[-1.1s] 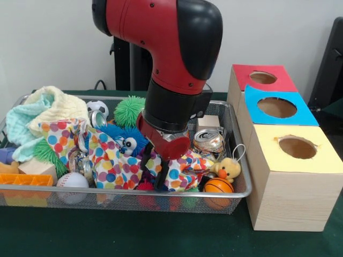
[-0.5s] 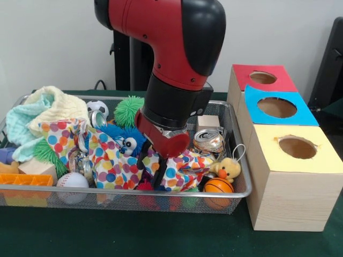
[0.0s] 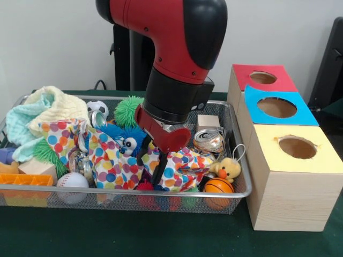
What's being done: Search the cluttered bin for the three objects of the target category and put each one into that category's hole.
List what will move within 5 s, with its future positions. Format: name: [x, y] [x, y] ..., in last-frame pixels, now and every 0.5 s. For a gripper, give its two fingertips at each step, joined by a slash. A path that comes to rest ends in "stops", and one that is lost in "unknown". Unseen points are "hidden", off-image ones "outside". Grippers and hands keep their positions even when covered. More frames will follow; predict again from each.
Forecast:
polka dot cloth: [176, 168] [175, 170] [172, 169] [173, 170] [173, 170] [173, 169] [174, 169] [172, 169] [170, 170] stops
polka dot cloth: [111, 163] [110, 163] [108, 162] [113, 160] [117, 160] [118, 160] [117, 160] [114, 161] [108, 161] stops
purple spiky toy: [147, 160] [149, 158] [150, 157] hidden hidden hidden [157, 155] [156, 153] [150, 156] stops
gripper: [149, 176]/[137, 163] [131, 178]/[122, 166] [119, 179]/[112, 167] [139, 175]/[130, 164] [139, 173]/[129, 162] [140, 173]/[131, 162] [144, 166]/[134, 155] [136, 161]/[126, 150] [118, 147]/[108, 137] [116, 128]/[105, 118] [134, 125]/[121, 115]

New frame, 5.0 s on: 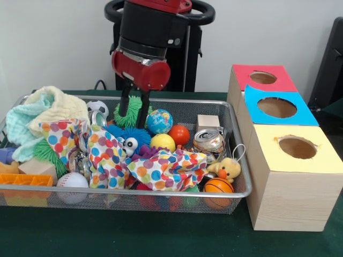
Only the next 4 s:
polka dot cloth: [168, 170] [168, 170] [168, 170] [169, 171] [173, 174] [175, 177] [176, 182] [174, 182] [169, 176]
purple spiky toy: [147, 156] [147, 156] [147, 156] [148, 156] [148, 158] [149, 160] [150, 162] [150, 163] [148, 161]
gripper: [134, 125]/[121, 115] [157, 133]/[142, 124] [164, 147]/[149, 138] [164, 159]/[150, 149] [178, 164]/[163, 154] [181, 179]/[166, 169] [180, 192]/[165, 182] [170, 191]/[170, 191] [166, 183]/[166, 183]

